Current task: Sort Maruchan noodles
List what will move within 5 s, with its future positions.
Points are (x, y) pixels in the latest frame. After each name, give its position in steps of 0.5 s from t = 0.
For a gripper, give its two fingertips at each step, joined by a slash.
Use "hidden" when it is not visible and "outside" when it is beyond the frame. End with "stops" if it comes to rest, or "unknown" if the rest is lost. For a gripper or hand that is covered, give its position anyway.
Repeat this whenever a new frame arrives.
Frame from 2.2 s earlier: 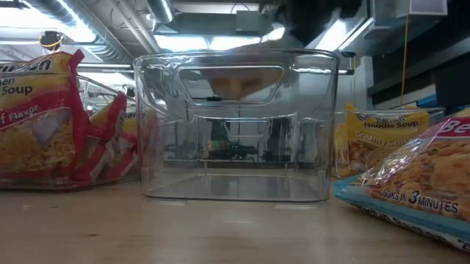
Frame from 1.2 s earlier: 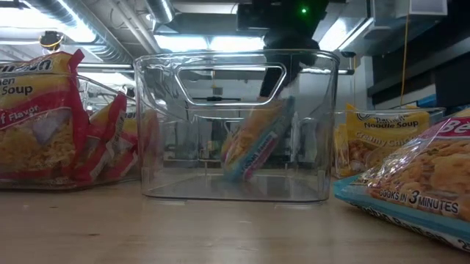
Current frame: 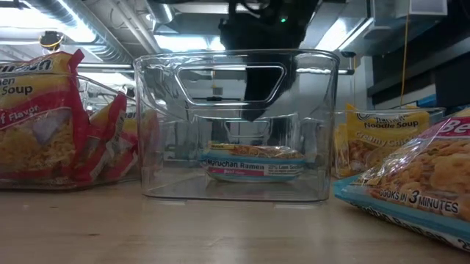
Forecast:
blue-edged beef ramen packet: (253, 162) (253, 161) (253, 159) (254, 160) (254, 162) (254, 162) (256, 160) (259, 140) (261, 110) (263, 85) (261, 84)
robot's left gripper: outside outside outside outside outside outside outside outside outside (228, 55)/(230, 53) (234, 67)/(236, 66)
robot's right gripper: (244, 117)/(249, 119) (239, 130)/(244, 132) (240, 152)/(245, 152) (245, 151)/(245, 151) (242, 103)/(242, 103) (237, 129)/(243, 132) (242, 150)/(246, 150) (248, 138)/(248, 138) (239, 76)/(239, 76) (245, 71)/(245, 71) (244, 70)/(244, 70)

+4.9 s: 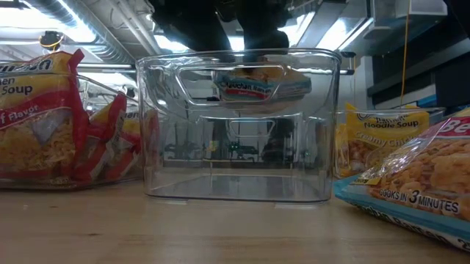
blue-edged beef ramen packet: (261, 87) (261, 74) (251, 92) (242, 117) (239, 158) stops
robot's left gripper: (234, 65)/(235, 64) (236, 40)/(236, 39) (225, 77)/(225, 78) (222, 98)/(223, 99) (205, 100)/(206, 100) (98, 47)/(94, 45) (77, 30)/(74, 28) (77, 28)/(74, 27) (80, 28)/(76, 27) (80, 28)/(76, 27) (86, 26)/(83, 25)
robot's right gripper: (243, 69)/(243, 69) (240, 55)/(240, 55) (224, 40)/(224, 40) (238, 55)/(241, 66) (290, 71)/(292, 80) (316, 64)/(315, 76) (213, 51)/(224, 65) (241, 90)/(251, 99) (268, 123)/(274, 127) (267, 138)/(272, 141) (263, 139)/(264, 139)

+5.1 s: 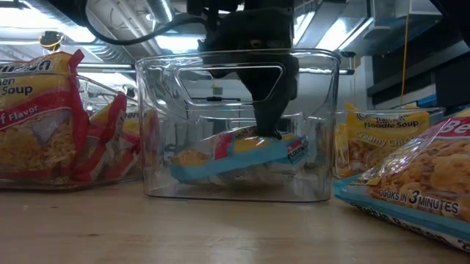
blue-edged beef ramen packet: (241, 155) (237, 124) (258, 95) (257, 97) (253, 111) (250, 125) (249, 137) (249, 146) stops
robot's left gripper: (86, 26)/(83, 25) (89, 26)/(86, 25) (89, 26)/(86, 25) (89, 26)/(86, 25) (88, 26)/(85, 25) (85, 26)/(82, 26) (85, 26)/(83, 26) (85, 26)/(83, 26) (87, 25)/(85, 24) outside outside
robot's right gripper: (263, 139)/(263, 139) (250, 103)/(250, 103) (258, 79)/(258, 79) (259, 81)/(259, 81) (253, 96)/(253, 96) (247, 99)/(247, 99) (252, 100)/(242, 99) (276, 99)/(267, 98) outside outside outside

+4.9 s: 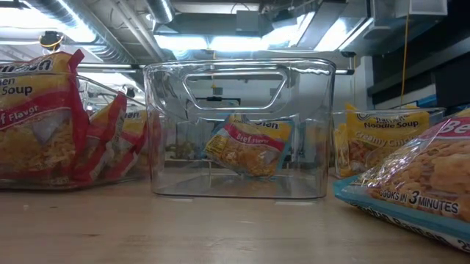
blue-edged beef ramen packet: (429, 185) (430, 185) (433, 185) (413, 178) (424, 146) (398, 46) (323, 20) (276, 37) (255, 69) (248, 104) (245, 134)
robot's left gripper: outside (114, 8)/(111, 2) (113, 11)/(110, 6) (112, 12)/(109, 7) (110, 15)/(107, 10) (110, 15)/(107, 10) (110, 14)/(107, 10) (108, 17)/(104, 13) (85, 23)/(80, 20) stops
robot's right gripper: outside outside outside outside outside outside outside (269, 12)/(269, 12) (253, 45)/(253, 45) (249, 83)/(249, 83) (237, 96)/(236, 96)

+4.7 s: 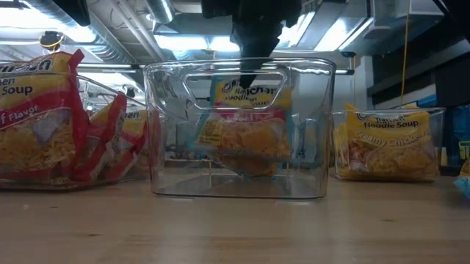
blue-edged beef ramen packet: (245, 117) (245, 145) stops
blue-edged beef ramen packet: (466, 180) (466, 180) (466, 180) (466, 180) (466, 180) (466, 180) (466, 180) (466, 180) (466, 180) (463, 172) (442, 132)
robot's right gripper: (244, 88)/(244, 88) (238, 102)/(238, 101) (267, 81)/(269, 82) outside outside outside outside outside outside outside outside

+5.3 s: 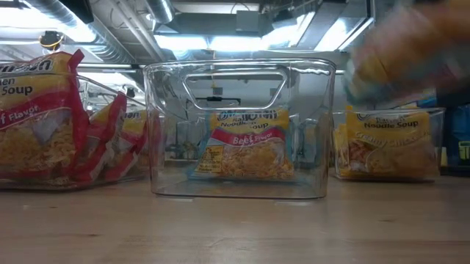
blue-edged beef ramen packet: (415, 53) (285, 24) (263, 85) (245, 142) (236, 154) stops
blue-edged beef ramen packet: hidden hidden hidden hidden hidden hidden hidden hidden hidden (436, 35) (295, 12)
robot's right gripper: (423, 10)/(423, 10) outside (258, 41)/(258, 41) (247, 103)/(247, 104) (242, 92)/(246, 96) (432, 12)/(427, 27) outside outside outside outside outside

